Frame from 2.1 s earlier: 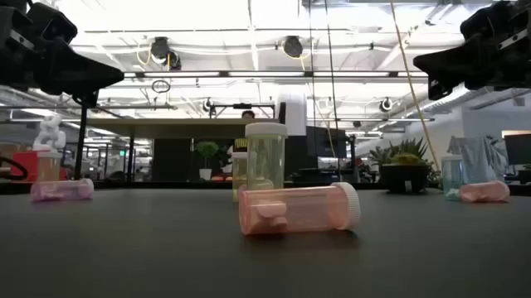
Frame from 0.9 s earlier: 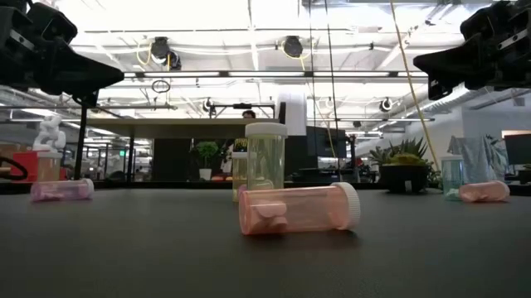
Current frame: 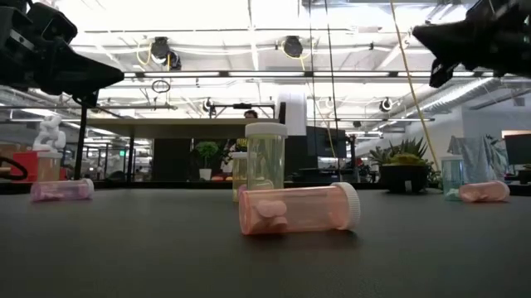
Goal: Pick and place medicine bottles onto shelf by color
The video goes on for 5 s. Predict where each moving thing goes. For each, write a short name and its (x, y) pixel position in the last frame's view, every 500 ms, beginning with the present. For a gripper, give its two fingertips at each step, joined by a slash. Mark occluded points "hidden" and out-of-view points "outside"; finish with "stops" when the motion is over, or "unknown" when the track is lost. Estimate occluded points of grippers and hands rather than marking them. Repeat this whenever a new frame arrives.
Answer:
left gripper: (124, 78)/(123, 73) (123, 51)/(119, 44) (124, 30)/(120, 22) (92, 76)/(93, 75) (45, 133)/(63, 136) (37, 157)/(55, 153) (39, 169)/(54, 156) (40, 168)/(55, 156) (42, 166)/(57, 155) (46, 164)/(61, 155) (50, 161)/(61, 154)
right gripper: (412, 32)/(413, 28) (407, 42)/(407, 41) (389, 71)/(393, 62) (358, 51)/(357, 33) (331, 42)/(330, 24) (326, 53)/(321, 35) (326, 55)/(321, 38) (326, 55)/(321, 38) (326, 53)/(322, 35) (327, 51)/(323, 32) (327, 49)/(322, 30)

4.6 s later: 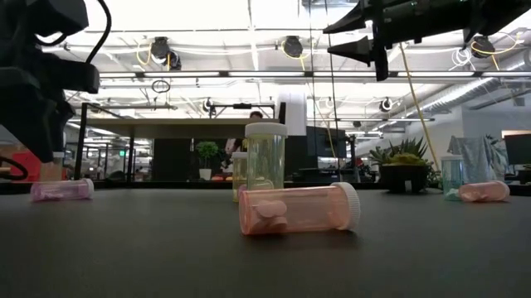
yellow pill bottle: (51, 172) (53, 171) (54, 168) (86, 114) (134, 81) (151, 90) (150, 106) (144, 114) (145, 114) hidden hidden
left gripper: (46, 163)/(61, 155) (51, 160)/(61, 154) (54, 156)/(62, 150) (85, 100)/(91, 97) (133, 69)/(138, 69) (151, 80)/(156, 81) (150, 96)/(155, 97) (144, 104)/(149, 105) (144, 104)/(150, 105) (152, 110)/(160, 110) (166, 121)/(173, 120)
right gripper: (327, 50)/(323, 31) (327, 49)/(322, 30) (327, 48)/(323, 29) (333, 37)/(329, 17) (334, 32)/(333, 12) (334, 34)/(333, 14) (334, 37)/(333, 16) (334, 39)/(333, 19) (334, 39)/(333, 19) (335, 37)/(333, 17) (336, 35)/(334, 15)

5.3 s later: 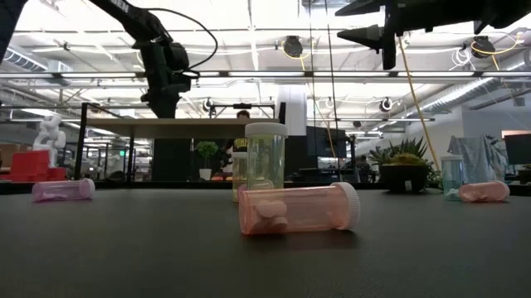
yellow pill bottle: hidden hidden hidden hidden (180, 77) (212, 1) hidden hidden hidden hidden (259, 0)
left gripper: (163, 127)/(172, 126) (163, 130)/(171, 129) (163, 131)/(169, 130) (167, 124)/(172, 123) (185, 78)/(189, 77) (215, 0)/(219, 0) outside outside outside outside (258, 0)/(263, 0)
right gripper: (337, 35)/(334, 14) (337, 35)/(335, 15) (337, 36)/(335, 16) (335, 36)/(333, 16) (314, 29)/(312, 13) (265, 2)/(265, 0) (258, 0)/(260, 0) (256, 0)/(258, 0) (258, 0)/(259, 0) (254, 0)/(256, 0) (253, 2)/(256, 0)

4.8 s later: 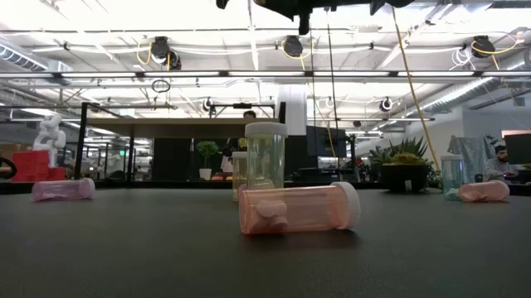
yellow pill bottle: (259, 0) (259, 1) (259, 1) (259, 1) (251, 4) (223, 31) (182, 80) (156, 109) (148, 117) stops
left gripper: (257, 0)/(262, 0) (260, 0)/(264, 0) (259, 0)/(264, 0) (259, 0)/(264, 0) (251, 1)/(256, 0) (224, 25)/(229, 20) (183, 74)/(190, 68) (157, 102)/(165, 99) (149, 111)/(157, 108) stops
right gripper: (253, 1)/(256, 0) (254, 2)/(256, 0) (253, 2)/(256, 0) (253, 3)/(256, 0) (264, 8)/(263, 0) (299, 30)/(293, 14) (317, 53)/(311, 38) stops

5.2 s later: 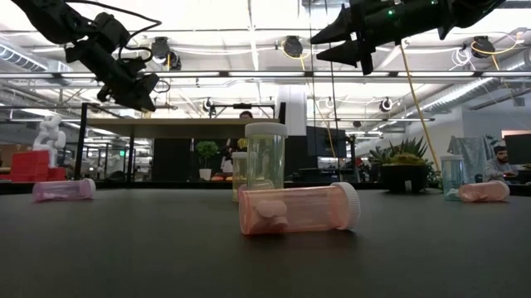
purple pill bottle: (64, 190) (64, 190) (64, 190) (64, 190) (64, 190) (64, 190) (64, 190) (64, 190) (62, 190) (61, 190) (105, 152)
left gripper: (147, 112)/(156, 109) (145, 106)/(161, 103) (148, 36)/(159, 24) (147, 39)/(153, 20) (173, 29)/(184, 11) (117, 107)/(134, 99) (88, 164)/(110, 164) (77, 185)/(103, 188) (76, 190)/(97, 195) (78, 191)/(93, 197) (116, 151)/(131, 155)
right gripper: (315, 56)/(309, 41) (315, 56)/(309, 41) (315, 54)/(309, 37) (317, 60)/(311, 42) (324, 46)/(321, 25) (333, 49)/(328, 27) (335, 49)/(330, 26) (335, 46)/(331, 20) (334, 46)/(331, 20) (334, 46)/(331, 22) (336, 50)/(332, 26)

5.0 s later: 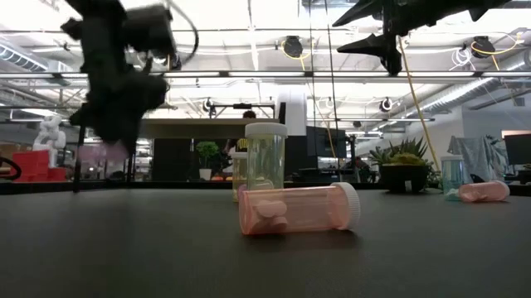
purple pill bottle: (105, 152) (185, 56) (182, 80) (178, 104) (174, 112) (182, 114) (178, 118) stops
left gripper: (116, 151)/(131, 155) (191, 52)/(201, 48) (185, 74)/(194, 71) (179, 97)/(187, 94) (175, 105)/(183, 103) (183, 108)/(190, 106) (181, 110)/(188, 108) (180, 111)/(187, 109) (174, 110)/(189, 111) (177, 111)/(190, 111) (181, 112)/(190, 111)
right gripper: (336, 50)/(332, 26) (339, 44)/(337, 19) (343, 44)/(341, 22) (346, 44)/(344, 26) (346, 49)/(343, 34) (351, 61)/(348, 47) (350, 59)/(348, 46) (350, 59)/(348, 46) (350, 59)/(348, 46) (348, 51)/(345, 36) (345, 43)/(343, 26)

